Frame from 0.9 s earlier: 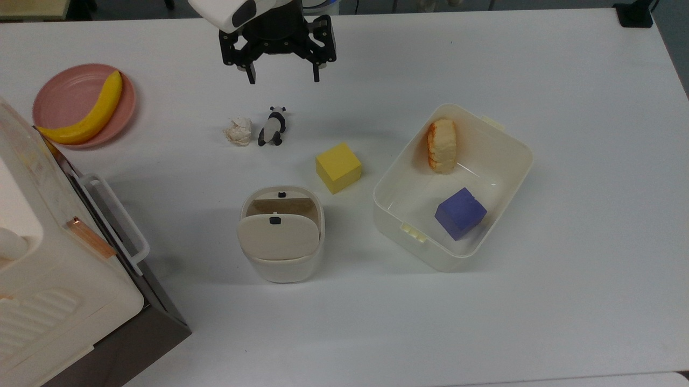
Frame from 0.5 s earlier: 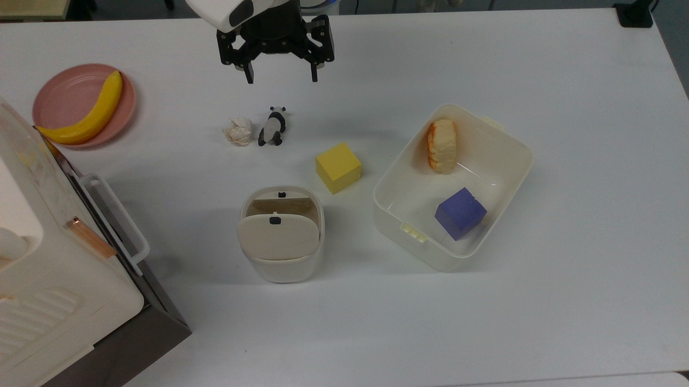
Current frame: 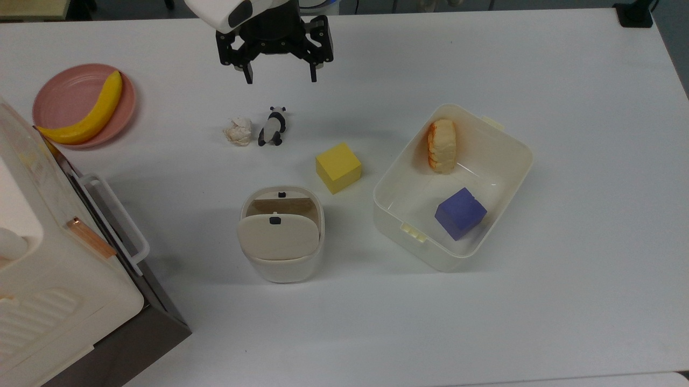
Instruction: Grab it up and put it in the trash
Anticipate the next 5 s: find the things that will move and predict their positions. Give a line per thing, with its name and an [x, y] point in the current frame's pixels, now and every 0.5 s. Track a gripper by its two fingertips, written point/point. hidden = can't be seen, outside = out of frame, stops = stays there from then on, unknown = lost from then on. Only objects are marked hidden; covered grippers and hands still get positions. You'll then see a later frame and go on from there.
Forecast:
black and white toy panda: [272, 127] [272, 127] [272, 127] [272, 127] [272, 127] [272, 127] [274, 136] [274, 145] [277, 150] stops
gripper: [253, 78]/[311, 76] [253, 79]/[309, 76] [247, 83]/[302, 79] [238, 88]/[287, 84] [240, 95]/[283, 90] [248, 109]/[283, 104] [273, 125]/[290, 122] [281, 127]/[285, 127] [266, 131]/[290, 126] [221, 130]/[265, 117] [225, 133]/[260, 121]

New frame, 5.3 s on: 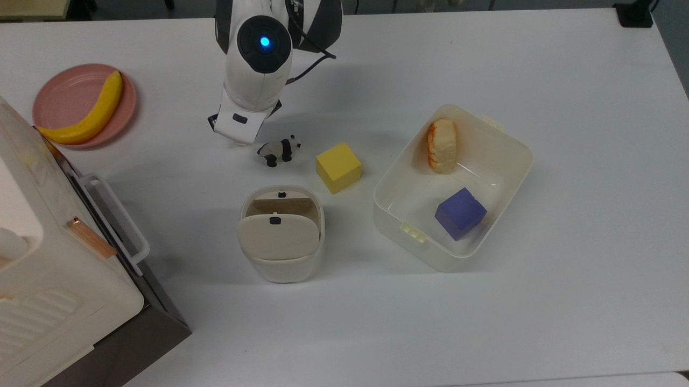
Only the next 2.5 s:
crumpled white paper ball: [239, 133] [244, 148] [248, 171] [285, 210] hidden hidden
gripper: [236, 132]/[250, 127] [233, 135]/[237, 133] [247, 163]/[252, 162] [275, 212]/[299, 213] [251, 189]/[309, 195] [246, 78]/[305, 85]

